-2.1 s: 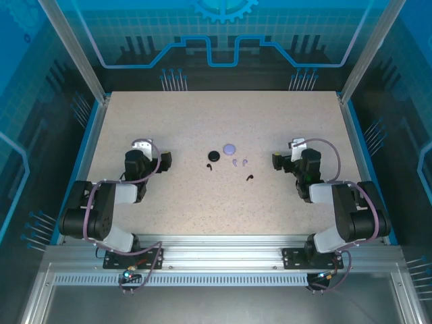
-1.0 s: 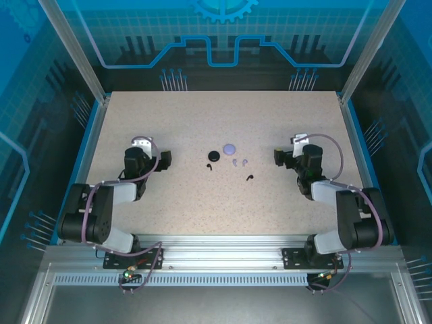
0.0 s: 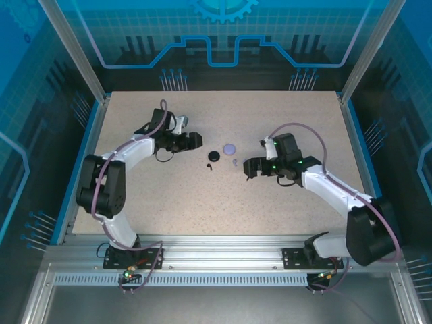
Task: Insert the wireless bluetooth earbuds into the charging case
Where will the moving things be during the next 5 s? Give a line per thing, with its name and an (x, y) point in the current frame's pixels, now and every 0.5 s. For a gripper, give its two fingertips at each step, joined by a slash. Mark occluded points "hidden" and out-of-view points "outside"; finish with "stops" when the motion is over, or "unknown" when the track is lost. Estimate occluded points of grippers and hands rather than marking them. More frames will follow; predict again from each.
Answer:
robot's left gripper: (188, 146)/(201, 144) (205, 143)/(212, 141) (211, 150)/(217, 148) (209, 157)/(213, 155) (207, 157)/(214, 155) (207, 159)/(214, 156) (208, 160)/(214, 157) (209, 157)/(213, 154) (212, 156)/(216, 153) (210, 162)/(215, 159) (210, 159)/(213, 158)
robot's right gripper: (246, 167)/(265, 165) (225, 166)/(232, 166) (221, 165)/(227, 166) (219, 162)/(223, 163) stops

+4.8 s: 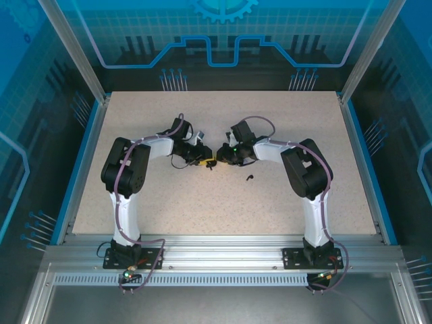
black charging case: (211, 162) (214, 149) (218, 131) (226, 136) (228, 138) (228, 139) (228, 139) (231, 130) (235, 117) (231, 117) (228, 117)
robot's left gripper: (210, 161)/(213, 159) (210, 137)/(213, 136) (216, 126)/(218, 127) (226, 134)/(228, 136) (228, 135)/(229, 137) (229, 137)/(230, 139) (228, 136)/(230, 140) (223, 124)/(228, 132) (216, 122)/(222, 125) (223, 118)/(227, 121) (227, 118)/(228, 120)
robot's right gripper: (217, 159)/(220, 160) (234, 137)/(240, 138) (241, 136)/(244, 135) (239, 145)/(239, 140) (234, 145)/(234, 141) (232, 143)/(232, 139) (231, 142)/(231, 140) (236, 133)/(236, 131) (240, 120)/(240, 119) (234, 120)/(234, 119) (233, 118)/(233, 117)

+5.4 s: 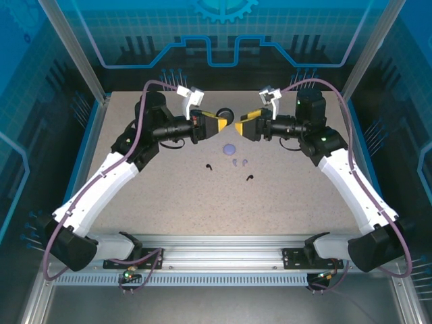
black charging case: (225, 117) (224, 127) (225, 138) (226, 141) (228, 136) (227, 134) (225, 133) (225, 134) (225, 137) (226, 139) (227, 140)
robot's left gripper: (222, 120)/(225, 122) (219, 137)/(221, 141) (222, 144)/(223, 147) (222, 145)/(223, 148) (222, 138)/(223, 146) (220, 129)/(220, 137) (224, 133)/(224, 139) (225, 134)/(225, 138) (226, 135)/(226, 138) (227, 140)/(227, 144) (228, 143)/(228, 147)
robot's right gripper: (236, 126)/(242, 119) (245, 141)/(247, 132) (234, 144)/(234, 136) (228, 146)/(227, 140) (230, 140)/(230, 137) (232, 133)/(231, 130) (228, 135)/(228, 132) (227, 134)/(227, 131) (228, 137)/(228, 129) (234, 142)/(235, 132) (234, 143)/(234, 132)

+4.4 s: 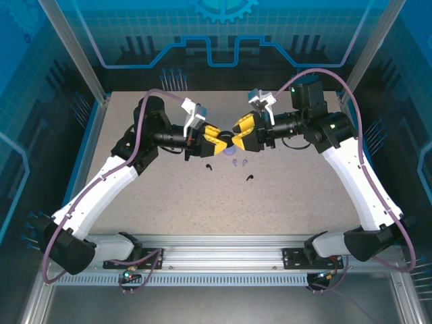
black charging case: (226, 139) (227, 140) (227, 141) (229, 143) (227, 145) (223, 147) (216, 153) (213, 156) stops
robot's left gripper: (226, 140)/(226, 145) (228, 143)/(228, 147) (229, 143)/(228, 148) (230, 148)/(229, 153) (229, 148)/(229, 152) (224, 151)/(225, 155) (214, 157)/(215, 161) stops
robot's right gripper: (234, 140)/(234, 131) (234, 143)/(234, 133) (232, 142)/(233, 131) (233, 135)/(236, 124) (243, 126)/(251, 116) (259, 140)/(272, 138) (254, 169)/(267, 172) (248, 175)/(257, 178) (247, 175)/(255, 177) stops

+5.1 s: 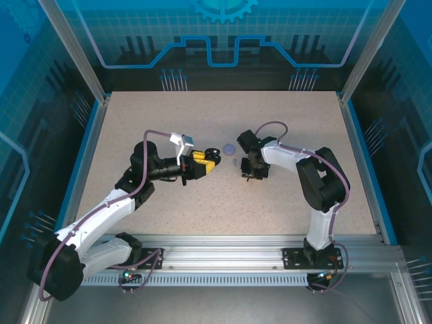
black charging case: (213, 157) (212, 156) (212, 156) (212, 158) (213, 160) (216, 159) (222, 156) (228, 151) (230, 147) stops
robot's left gripper: (212, 160)/(213, 163) (211, 159)/(213, 163) (210, 159)/(212, 162) (211, 160)/(213, 163) (213, 163)/(215, 165) (215, 160)/(217, 162) (222, 159)/(224, 160) (229, 155)/(230, 157) (231, 150)/(233, 152) stops
robot's right gripper: (247, 176)/(253, 177) (249, 176)/(253, 177) (247, 173)/(251, 174) (246, 171)/(251, 172) (247, 165)/(251, 165) (246, 150)/(250, 150) (241, 139)/(246, 139) (236, 133)/(240, 133) (230, 134)/(235, 134) stops

